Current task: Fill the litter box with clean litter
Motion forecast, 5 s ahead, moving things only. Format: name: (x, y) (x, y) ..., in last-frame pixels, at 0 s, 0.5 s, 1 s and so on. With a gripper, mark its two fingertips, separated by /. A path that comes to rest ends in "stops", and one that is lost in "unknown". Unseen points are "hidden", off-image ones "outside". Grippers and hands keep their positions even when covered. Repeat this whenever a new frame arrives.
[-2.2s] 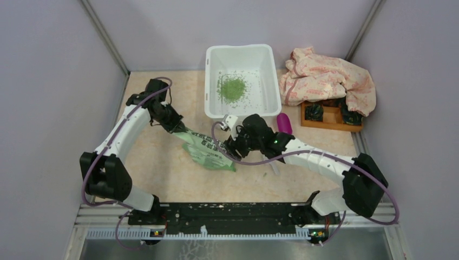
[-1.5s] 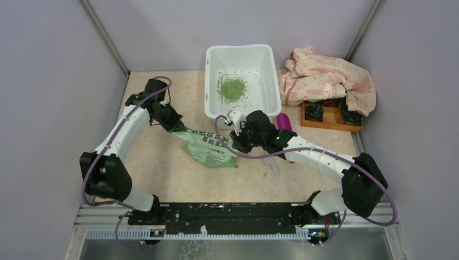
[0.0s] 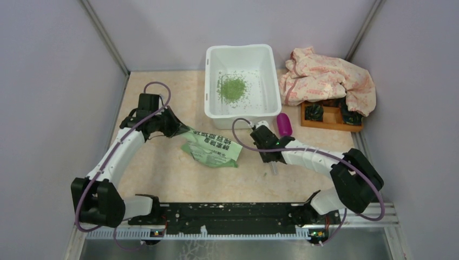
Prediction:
long black-and-white bag clip: (271, 161) (265, 151) (243, 133) (224, 137) (213, 138) (212, 138) (211, 137) (212, 139) (212, 141) (211, 144) (207, 141)
robot's left gripper: (189, 129)/(189, 129) (190, 128)/(190, 128) (191, 127)/(192, 127) (192, 126)/(193, 125) (193, 125)/(196, 122) (195, 129)/(199, 123) stops
robot's right gripper: (267, 156)/(269, 155) (270, 154)/(270, 154) (246, 128)/(246, 128) (220, 133)/(220, 133) (215, 134)/(216, 134) (214, 132)/(215, 132) (211, 133)/(212, 133) (212, 136)/(212, 136) (213, 137)/(213, 136) (211, 141)/(212, 140) (207, 137)/(208, 137)

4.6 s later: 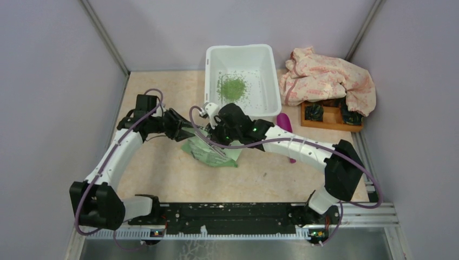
long black-and-white bag clip: (211, 144) (206, 139) (202, 136) (201, 138) hidden hidden hidden hidden hidden hidden hidden
robot's right gripper: (211, 141)/(211, 141) (206, 137)/(206, 137) (206, 138)/(206, 138) (208, 143)/(212, 134) (201, 153)/(205, 142) (204, 151)/(208, 140) (207, 143)/(208, 141) (203, 146)/(208, 134) stops

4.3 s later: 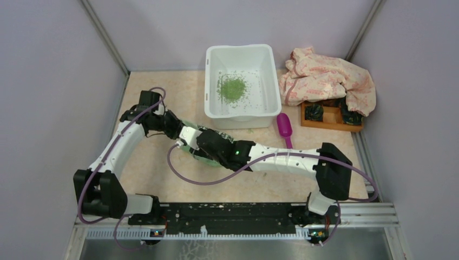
long black-and-white bag clip: hidden hidden hidden hidden hidden (224, 112) (211, 119) (210, 121) stops
robot's left gripper: (195, 132)/(195, 132) (195, 132)/(195, 132) (195, 132)/(195, 132) (196, 131)/(199, 125) (197, 119)/(199, 111) (199, 111)/(200, 106) (202, 107)/(202, 104) (206, 105)/(206, 104) (208, 107)/(208, 106) (208, 109)/(209, 108) (207, 105)/(208, 102)
robot's right gripper: (204, 146)/(208, 137) (203, 144)/(206, 139) (204, 143)/(206, 139) (205, 140)/(208, 135) (214, 127)/(218, 123) (224, 113)/(227, 111) (216, 116)/(216, 115) (213, 118)/(213, 118) stops

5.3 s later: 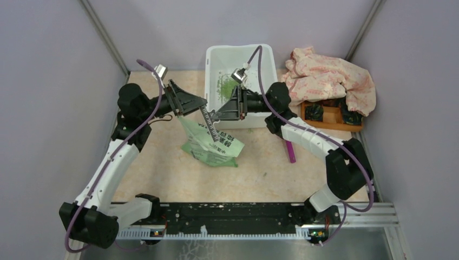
long black-and-white bag clip: (209, 121) (209, 121) (209, 121) (210, 120) (213, 118) (220, 116) (230, 113) (236, 114) (238, 122) (238, 131) (237, 136)
robot's left gripper: (206, 103)/(207, 100) (206, 102)/(206, 101) (207, 103)/(207, 103) (207, 103)/(207, 103) (206, 105)/(208, 102) (198, 93)/(199, 91) (201, 109)/(203, 102) (201, 122)/(204, 115) (198, 130)/(202, 122) (195, 133)/(202, 121) (194, 132)/(203, 117)
robot's right gripper: (212, 117)/(212, 118) (212, 115)/(211, 117) (210, 117)/(210, 118) (212, 117)/(212, 118) (212, 117)/(212, 117) (223, 116)/(222, 118) (228, 99)/(229, 99) (239, 119)/(242, 117) (242, 125)/(245, 123) (241, 130)/(244, 127) (239, 133)/(242, 130)

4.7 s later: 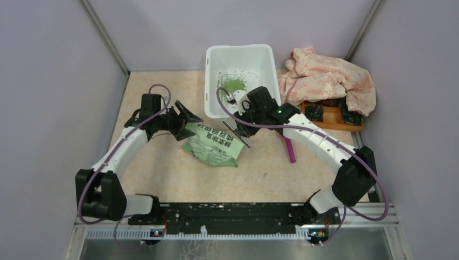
green litter bag: (212, 145) (211, 145) (210, 146) (209, 149) (206, 149) (201, 147) stops
long black-and-white bag clip: (237, 134) (237, 136) (234, 140) (231, 144) (228, 145) (224, 140) (220, 138) (217, 137) stops
robot's left gripper: (194, 133)/(202, 120) (194, 133)/(203, 118) (194, 134)/(203, 120) (196, 136)/(200, 129) (198, 133)/(198, 133) (188, 129)/(188, 129) (189, 128)/(189, 128) stops
robot's right gripper: (239, 133)/(241, 130) (239, 133)/(241, 130) (235, 139)/(238, 136) (231, 145)/(234, 142) (234, 145)/(236, 141) (228, 142)/(231, 138) (223, 139)/(226, 136) (218, 134)/(222, 132) (216, 136)/(220, 134) stops

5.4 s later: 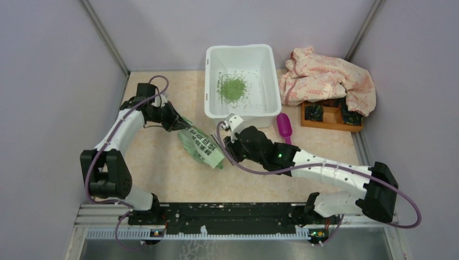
long black-and-white bag clip: (222, 149) (232, 163) (239, 172) (236, 171) (234, 171) (223, 151) (207, 126) (194, 120) (182, 120) (181, 123) (182, 126)
robot's right gripper: (225, 149)/(229, 146) (234, 158)/(237, 154) (236, 170)/(238, 166) (232, 169)/(234, 165) (233, 168)/(236, 164) (236, 167)/(239, 163) (217, 134)/(221, 130) (182, 121)/(186, 117) (178, 119)/(182, 115) (184, 126)/(187, 122) (183, 127)/(187, 123)

